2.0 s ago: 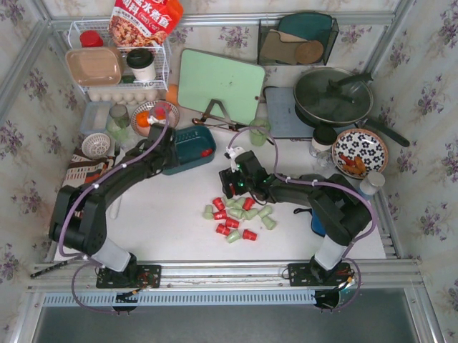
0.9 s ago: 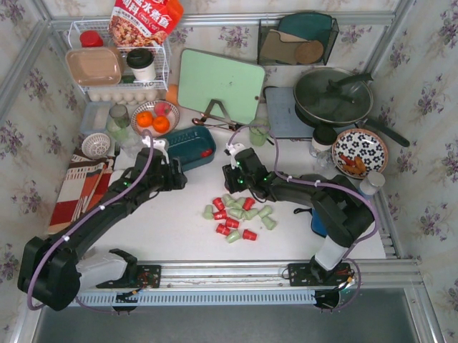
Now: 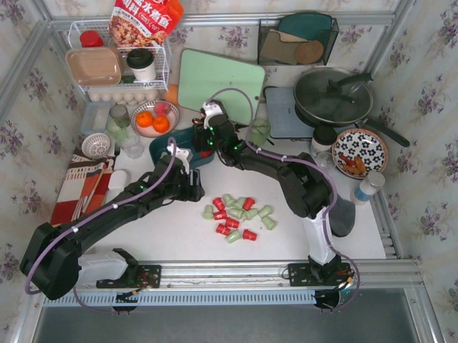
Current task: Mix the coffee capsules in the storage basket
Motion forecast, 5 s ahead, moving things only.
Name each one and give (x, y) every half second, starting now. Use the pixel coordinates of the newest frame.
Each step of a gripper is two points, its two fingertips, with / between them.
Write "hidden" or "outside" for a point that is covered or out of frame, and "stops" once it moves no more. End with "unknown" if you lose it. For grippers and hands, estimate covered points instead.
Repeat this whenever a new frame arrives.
green coffee capsule: (208, 212) (208, 212) (208, 212) (208, 212) (206, 213) (203, 213) hidden (172, 157) hidden hidden (172, 156)
robot's left gripper: (189, 190)/(204, 192) (196, 194)/(210, 196) (203, 198)/(215, 199) (204, 204)/(213, 205) (204, 210)/(211, 211) (201, 199)/(207, 200) (177, 153)/(183, 153) (168, 149)/(179, 148) (167, 152)/(181, 151) (165, 169)/(180, 167) (167, 172)/(181, 171)
robot's right gripper: (192, 141)/(205, 136) (196, 143)/(211, 137) (219, 158)/(237, 153) (237, 175)/(254, 169) (240, 175)/(257, 169) (240, 174)/(258, 168) (240, 175)/(257, 169) (250, 191)/(268, 187) (258, 207)/(276, 205) (257, 210)/(274, 210) (258, 206)/(267, 206)

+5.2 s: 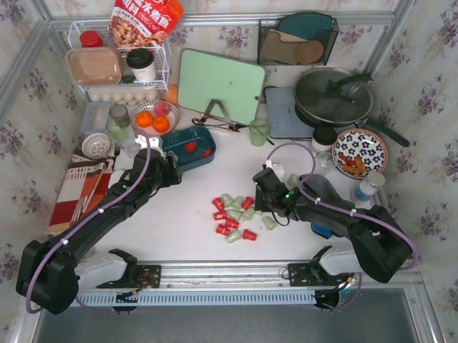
green coffee capsule: (260, 210) hidden hidden (203, 144) stops
red coffee capsule: (218, 204) (218, 204) (218, 204) (218, 204) (218, 204) hidden hidden hidden hidden hidden (172, 162)
robot's left gripper: (167, 174)/(182, 172) (168, 175)/(182, 173) (171, 176)/(185, 174) (181, 178)/(195, 177) (199, 186)/(213, 188) (210, 198)/(224, 201) (213, 203)/(226, 205) (212, 203)/(223, 205) (209, 195)/(219, 197) (186, 164)/(195, 164) (164, 154)/(175, 152)
robot's right gripper: (257, 203)/(265, 203) (228, 154)/(237, 153) (197, 137)/(207, 135) (200, 139)/(215, 136) (228, 162)/(245, 158) (247, 174)/(263, 171) (245, 172)/(262, 168) (245, 173)/(261, 169) (245, 173)/(261, 169) (244, 173)/(261, 170) (237, 177)/(253, 172)

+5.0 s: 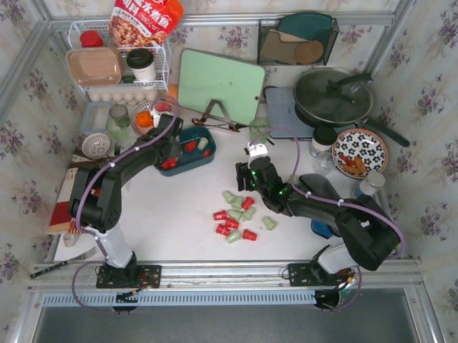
red coffee capsule: (172, 162) (181, 163) stops
green coffee capsule: (229, 197) (230, 197) (230, 198) hidden hidden hidden (191, 149) stops
robot's left gripper: (164, 154)/(175, 152) (157, 153)/(174, 150) (150, 176)/(166, 172) (142, 191)/(158, 187) (144, 201)/(161, 198) (147, 200)/(163, 197) (149, 200)/(165, 198) (154, 201)/(169, 198) (173, 201)/(188, 203) (204, 197)/(218, 206) (221, 200)/(232, 212)
robot's right gripper: (237, 177)/(253, 172) (230, 182)/(243, 177) (222, 194)/(232, 187) (226, 190)/(230, 187) (203, 152)/(209, 150) (183, 134)/(200, 129) (200, 142)/(217, 137) (228, 169)/(245, 164) (248, 188)/(265, 182) (250, 181)/(268, 176) (251, 180)/(269, 176)

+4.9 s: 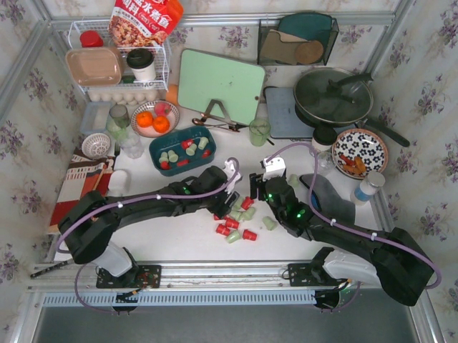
red coffee capsule: (220, 215) (220, 215) hidden hidden hidden hidden (172, 164) stops
robot's left gripper: (219, 200)/(230, 211) (223, 204)/(232, 215) (216, 209)/(224, 220) (218, 212)/(222, 216) (199, 185)/(204, 188) (163, 154)/(174, 153) (159, 157)/(176, 154) (157, 182)/(174, 179) (154, 195)/(171, 193) stops
robot's right gripper: (251, 180)/(269, 176) (251, 181)/(269, 176) (251, 181)/(269, 176) (251, 181)/(268, 177) (250, 181)/(268, 177) (247, 182)/(265, 177) (243, 186)/(261, 181) (241, 191)/(259, 186) (242, 196)/(256, 195) (244, 200)/(256, 200) (245, 198)/(255, 198)

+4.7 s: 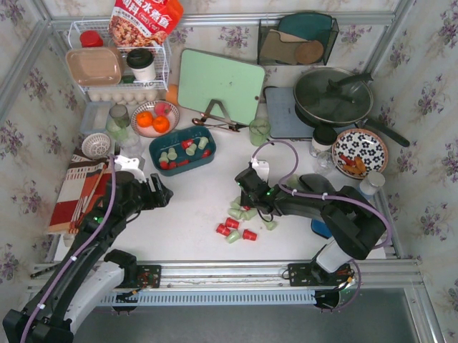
red coffee capsule: (247, 204) (245, 199) hidden hidden (197, 152) stops
robot's left gripper: (156, 193)/(172, 192) (156, 193)/(173, 192) (156, 193)/(173, 192) (155, 194)/(172, 192) (154, 195)/(171, 193) (148, 199)/(170, 195) (179, 208)/(197, 214) (196, 213)/(213, 225) (211, 220)/(228, 232) (212, 222)/(229, 234) (213, 223)/(226, 232)
robot's right gripper: (245, 198)/(255, 199) (243, 192)/(252, 192) (209, 143)/(218, 142) (186, 136)/(203, 134) (196, 134)/(220, 130) (230, 148)/(255, 143) (243, 175)/(268, 170) (245, 181)/(269, 175) stops

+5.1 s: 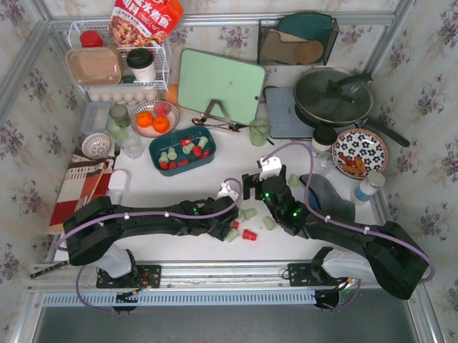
robot's left gripper: (212, 223)/(226, 232) (216, 218)/(225, 224) (203, 193)/(213, 198) (189, 167)/(200, 170) (179, 136)/(190, 137) (160, 141)/(179, 140) (160, 154)/(184, 152) (156, 181)/(180, 180) (153, 181)/(177, 181) (148, 181)/(173, 180) (145, 181)/(170, 180)
robot's right gripper: (244, 181)/(268, 174) (247, 177)/(272, 171) (252, 172)/(277, 167) (251, 175)/(276, 169) (249, 178)/(274, 172) (248, 178)/(272, 172) (249, 177)/(274, 172) (257, 178)/(282, 177) (259, 179)/(285, 178) (261, 174)/(288, 172) (262, 179)/(289, 176)

